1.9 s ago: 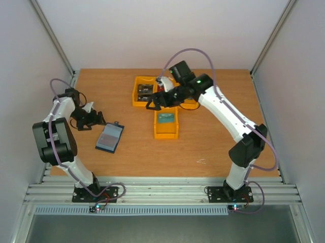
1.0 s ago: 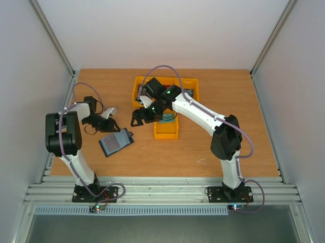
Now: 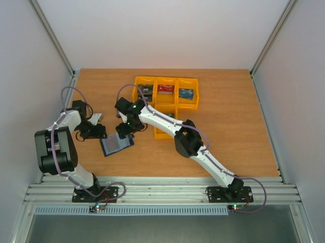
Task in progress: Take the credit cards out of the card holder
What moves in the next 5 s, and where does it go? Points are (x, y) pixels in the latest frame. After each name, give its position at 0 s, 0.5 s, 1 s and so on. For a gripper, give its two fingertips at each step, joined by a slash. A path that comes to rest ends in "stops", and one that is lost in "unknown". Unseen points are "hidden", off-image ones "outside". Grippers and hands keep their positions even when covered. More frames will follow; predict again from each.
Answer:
dark blue card holder: (117, 144) (119, 145) (121, 143) (126, 134) (133, 109) (139, 90) (136, 90) (134, 92) stops
red VIP card: (112, 144) (114, 145) (116, 144) (119, 136) (125, 110) (132, 91) (129, 91) (128, 93) (128, 94) (127, 93) hidden
robot's left gripper: (96, 137)/(106, 137) (103, 140)/(111, 141) (105, 137)/(114, 138) (100, 118)/(112, 122) (103, 106)/(114, 112) (110, 93)/(117, 102) (126, 90)/(128, 98) (131, 98)/(131, 99) (130, 99)/(131, 100) (131, 99)/(132, 100) (132, 102)/(133, 103)
robot's right gripper: (121, 140)/(132, 130) (121, 143)/(129, 136) (122, 142)/(123, 142) (126, 132)/(127, 131) (137, 105)/(138, 104) (149, 87)/(149, 85) (144, 86)/(145, 85) (144, 90)/(149, 80) (144, 96)/(154, 77) (125, 96)/(136, 79) (122, 95)/(131, 84)

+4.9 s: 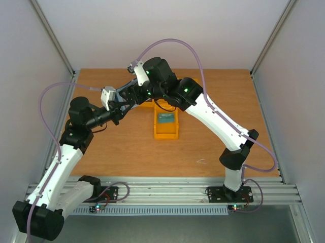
dark blue card holder: (135, 93) (134, 95) (135, 98) (136, 102) (139, 103) (117, 109) (115, 109) (133, 112) (137, 111) stops
red VIP card: hidden (127, 96) (129, 99) (130, 102) (133, 104) hidden hidden (132, 113) (135, 113) stops
robot's left gripper: (132, 102)/(133, 102) (134, 103)/(134, 104) (134, 105)/(136, 109) (129, 102)/(132, 110) (129, 102)/(129, 103) (110, 108)/(111, 109) (107, 107)/(108, 108) (127, 113)/(128, 113) stops
robot's right gripper: (121, 96)/(132, 83) (130, 90)/(131, 89) (131, 93)/(131, 93) (136, 93)/(137, 93) (139, 94)/(139, 94) (153, 96)/(158, 91) (128, 117)/(131, 112) (131, 117)/(134, 113) (143, 114)/(144, 111) (141, 114)/(141, 113) (140, 114)/(140, 114)

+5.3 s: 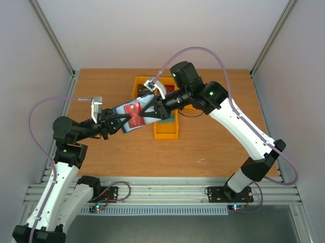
dark blue card holder: (137, 113) (138, 116) (140, 118) (138, 126) (134, 137) (133, 142) stops
red VIP card: (134, 115) (148, 111) (161, 107) (168, 107) (169, 109) (167, 110) (161, 113) (154, 117) (150, 122) (148, 128) hidden
robot's left gripper: (129, 113)/(130, 116) (131, 117)/(131, 118) (133, 119)/(133, 120) (129, 131)/(130, 132) (126, 136)/(129, 137) (107, 114)/(122, 123) (133, 101)/(139, 115) (146, 116)/(147, 116) (147, 119)/(147, 119) (144, 130)/(144, 130) (149, 115)/(149, 115)
robot's right gripper: (141, 114)/(141, 114) (146, 112)/(146, 112) (163, 108)/(163, 107) (174, 109)/(174, 109) (174, 110)/(174, 110) (173, 111)/(173, 111) (167, 111)/(167, 110) (159, 118)/(159, 117) (157, 119)/(157, 118) (202, 107)/(225, 95) (211, 119)/(232, 110)

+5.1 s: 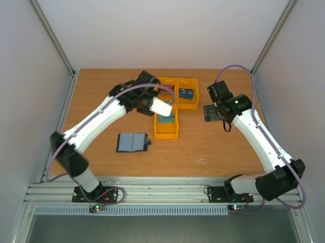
robot's left gripper: (156, 104)/(156, 104) (169, 89)/(169, 89) (164, 82)/(164, 82) (165, 85)/(165, 85) (165, 85)/(165, 89) (164, 80)/(164, 92) (158, 62)/(164, 78) (112, 95)/(126, 104) (104, 133)/(116, 128) (111, 142)/(121, 135) (115, 138)/(122, 131)
robot's right gripper: (210, 117)/(230, 109) (214, 114)/(234, 109) (213, 114)/(233, 108) (213, 115)/(232, 109) (212, 115)/(231, 109) (211, 115)/(231, 109) (209, 115)/(228, 108) (172, 113)/(187, 104) (132, 135)/(143, 124) (134, 146)/(146, 135) (130, 149)/(141, 140)

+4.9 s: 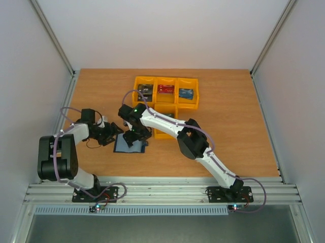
dark blue card holder: (130, 143) (132, 141) (133, 141) (134, 137) (133, 121) (140, 106) (141, 102) (140, 101) stops
robot's left gripper: (114, 139)/(123, 131) (119, 132)/(123, 127) (122, 131)/(126, 127) (120, 133)/(126, 127) (115, 114)/(123, 111) (122, 101)/(123, 106) (129, 107)/(129, 107) (126, 104)/(127, 104) stops
robot's right gripper: (130, 149)/(141, 140) (128, 144)/(137, 139) (132, 140)/(136, 138) (134, 138)/(135, 138) (131, 117)/(132, 117) (145, 100)/(145, 100) (145, 102)/(145, 102) (161, 90)/(172, 82) (129, 100)/(141, 88) (122, 100)/(137, 91) (132, 94)/(133, 94)

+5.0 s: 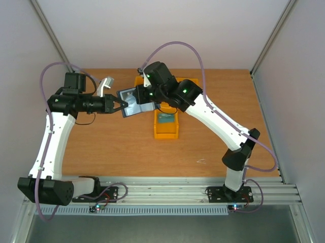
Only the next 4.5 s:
dark blue card holder: (138, 101) (138, 100) (137, 102) (135, 103) (136, 105) (132, 107) (132, 108) (133, 109) (131, 109) (112, 112)
robot's left gripper: (127, 105)/(127, 105) (127, 105)/(128, 104) (126, 106)/(126, 106) (124, 107)/(125, 107) (128, 105)/(131, 105) (127, 102)/(130, 101) (127, 103)/(129, 102) (123, 102)/(126, 101) (124, 107)/(125, 107) (116, 111)/(117, 111)
robot's right gripper: (133, 94)/(133, 94) (130, 94)/(134, 92) (123, 97)/(131, 92) (128, 95)/(128, 95) (129, 97)/(129, 96) (126, 99)/(126, 99) (127, 100)/(127, 99) (128, 100)/(129, 100) (128, 101)/(129, 101) (134, 100)/(136, 98)

